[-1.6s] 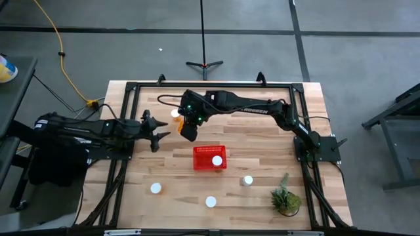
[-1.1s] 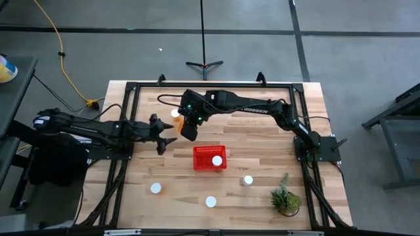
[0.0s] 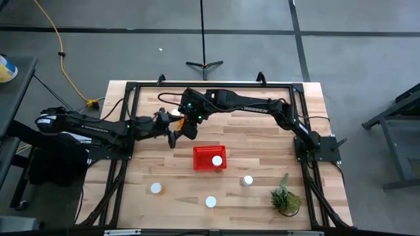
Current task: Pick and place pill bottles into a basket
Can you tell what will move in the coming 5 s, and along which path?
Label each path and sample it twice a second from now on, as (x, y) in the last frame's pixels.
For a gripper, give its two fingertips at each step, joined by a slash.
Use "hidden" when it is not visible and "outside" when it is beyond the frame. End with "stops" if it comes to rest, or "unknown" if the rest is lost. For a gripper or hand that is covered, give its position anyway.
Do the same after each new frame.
amber pill bottle with white cap: (182, 125) (182, 125) (182, 125) (182, 125) (182, 125) (182, 125) (181, 125) (182, 125) (183, 127) (184, 137) (195, 152)
robot's left gripper: (185, 117)/(189, 129) (187, 124)/(190, 135) (186, 127)/(189, 137) (186, 127)/(188, 137) (186, 127)/(188, 136) (187, 127)/(189, 136) (187, 126)/(189, 135) (187, 126)/(189, 135) (187, 128)/(189, 137) (188, 137)/(188, 145) (195, 146)/(194, 154)
robot's right gripper: (182, 129)/(184, 122) (182, 129)/(184, 123) (182, 129)/(184, 122) (182, 129)/(184, 122) (182, 128)/(184, 122) (182, 127)/(185, 121) (179, 128)/(182, 119) (180, 125)/(184, 114) (188, 106)/(193, 96) (200, 101)/(206, 91) (202, 97)/(208, 86)

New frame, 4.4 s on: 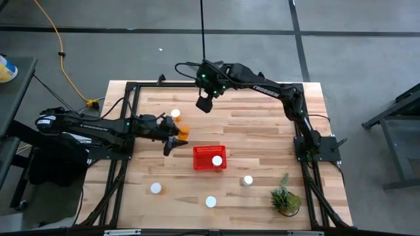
amber pill bottle with white cap: (182, 134) (193, 149) (203, 164) (205, 163) stops
robot's left gripper: (188, 135)/(188, 144) (192, 145)/(191, 153) (202, 154)/(201, 163) (203, 154)/(203, 160) (204, 141)/(204, 148) (188, 123)/(189, 130) (179, 116)/(180, 123) (172, 113)/(174, 120) (167, 113)/(170, 120) (167, 112)/(170, 119) (163, 104)/(169, 115)
robot's right gripper: (199, 102)/(205, 92) (202, 97)/(208, 87) (208, 98)/(214, 88) (209, 100)/(214, 89) (210, 103)/(215, 91) (211, 103)/(216, 91) (211, 103)/(216, 92) (213, 105)/(217, 94) (215, 111)/(218, 99) (211, 109)/(215, 97) (213, 105)/(217, 93)

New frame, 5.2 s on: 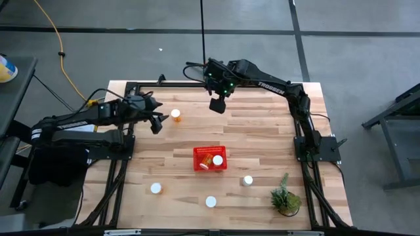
robot's left gripper: (162, 104)/(169, 116) (165, 110)/(172, 122) (167, 109)/(173, 118) (164, 108)/(172, 116) (168, 107)/(175, 115) (169, 107)/(177, 115) (172, 110)/(180, 118) (173, 108)/(181, 116) (173, 109)/(181, 118) (173, 109)/(181, 118) (174, 113)/(180, 121)

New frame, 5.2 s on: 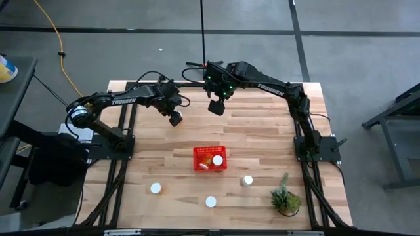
amber pill bottle with white cap: (178, 117) (179, 117) (179, 117) (179, 117) (184, 114) (192, 121) (196, 133) (201, 142) (201, 150) (200, 154) (199, 155)
robot's left gripper: (175, 114)/(180, 120) (176, 114)/(180, 120) (176, 114)/(180, 120) (176, 114)/(180, 120) (179, 111)/(182, 117) (188, 116)/(191, 124) (192, 130)/(195, 138) (198, 137)/(201, 146) (197, 148)/(200, 157) stops
robot's right gripper: (213, 107)/(218, 95) (213, 107)/(218, 95) (214, 105)/(219, 94) (221, 105)/(226, 93) (233, 101)/(238, 89) (239, 107)/(245, 97) (242, 103)/(249, 93) (245, 103)/(251, 93) (244, 104)/(249, 93) (243, 105)/(247, 94) (243, 106)/(247, 95)

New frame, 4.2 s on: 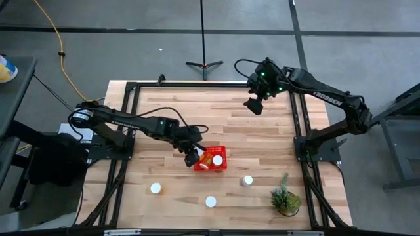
robot's left gripper: (195, 149)/(199, 157) (196, 152)/(200, 160) (195, 152)/(199, 160) (196, 150)/(201, 160) (196, 150)/(201, 162) (195, 136)/(200, 148) (184, 134)/(189, 146) (178, 136)/(181, 148) (168, 138)/(169, 151) (163, 140)/(164, 153) (166, 146)/(167, 158)
robot's right gripper: (243, 104)/(248, 93) (243, 106)/(247, 95) (243, 106)/(247, 96) (243, 107)/(247, 96) (243, 107)/(247, 96) (244, 109)/(248, 98) (250, 123)/(252, 111) (248, 135)/(251, 123) (241, 144)/(246, 132) (245, 147)/(252, 136) (251, 153)/(257, 141)

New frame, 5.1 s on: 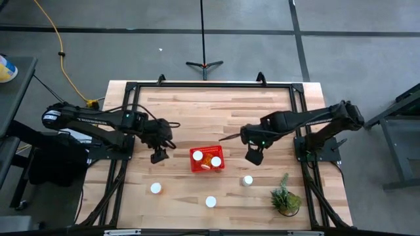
robot's right gripper: (252, 155)/(258, 143) (253, 168)/(259, 155) (248, 184)/(256, 172) (243, 185)/(252, 175) (242, 186)/(251, 176) (245, 189)/(254, 178) (242, 189)/(251, 179) (243, 188)/(252, 177) (244, 188)/(252, 177) (245, 187)/(252, 179) (245, 185)/(249, 180)

